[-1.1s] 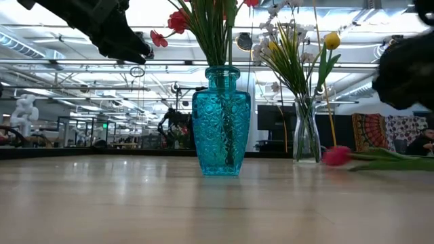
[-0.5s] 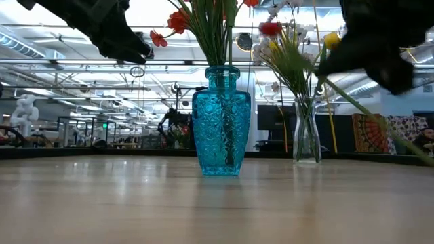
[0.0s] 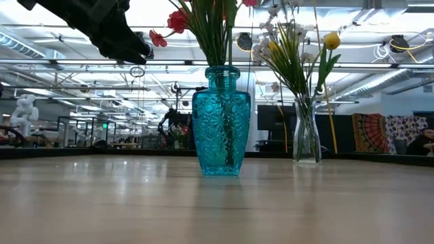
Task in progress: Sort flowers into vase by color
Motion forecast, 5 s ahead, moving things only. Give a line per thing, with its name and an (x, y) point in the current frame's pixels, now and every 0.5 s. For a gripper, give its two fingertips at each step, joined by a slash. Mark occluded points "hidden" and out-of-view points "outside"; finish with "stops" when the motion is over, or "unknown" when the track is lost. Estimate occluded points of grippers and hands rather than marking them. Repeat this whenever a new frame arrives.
red tulip with green stem: hidden (218, 14) (218, 27) (221, 37) (224, 42) stops
blue patterned glass vase: (221, 123) (221, 123) (221, 123) (226, 123) (233, 123) stops
robot's left gripper: (147, 63)/(150, 54) (147, 63)/(150, 54) (147, 63)/(150, 54) (147, 63)/(150, 54) (147, 63)/(150, 54) (147, 63)/(150, 54) (145, 66)/(147, 50) (135, 55)/(123, 37) (113, 46)/(88, 19) (112, 63)/(86, 38) (113, 65)/(89, 41)
robot's right gripper: outside outside outside (229, 14)/(229, 14) (229, 21)/(231, 24) (276, 4)/(278, 13) (328, 25)/(324, 31) (352, 68)/(346, 75) (351, 60)/(344, 68) (352, 46)/(345, 55) (356, 67)/(347, 75)

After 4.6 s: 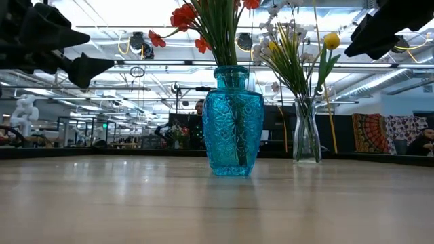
robot's right gripper: (353, 44)/(346, 53) (354, 73)/(345, 82) (354, 66)/(345, 73) (360, 34)/(351, 43) (359, 47)/(350, 55) stops

